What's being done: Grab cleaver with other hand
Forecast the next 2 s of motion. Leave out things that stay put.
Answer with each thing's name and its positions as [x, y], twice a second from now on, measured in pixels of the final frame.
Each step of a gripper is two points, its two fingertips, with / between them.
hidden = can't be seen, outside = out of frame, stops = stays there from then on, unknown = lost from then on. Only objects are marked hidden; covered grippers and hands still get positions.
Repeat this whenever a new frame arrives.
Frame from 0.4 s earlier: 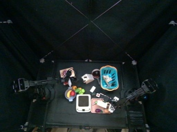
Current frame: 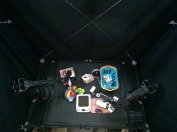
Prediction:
white-bladed toy cleaver: [103, 104] [97, 102] [92, 96] [88, 91] [85, 88]
left gripper: [77, 81]/[77, 78] [78, 86]/[78, 84] [79, 87]/[79, 84] [80, 88]/[80, 84] [80, 88]/[80, 84]
right gripper: [106, 106]/[107, 104] [100, 104]/[101, 102] [95, 98]/[96, 96] [91, 93]/[92, 91] [88, 90]/[89, 87]

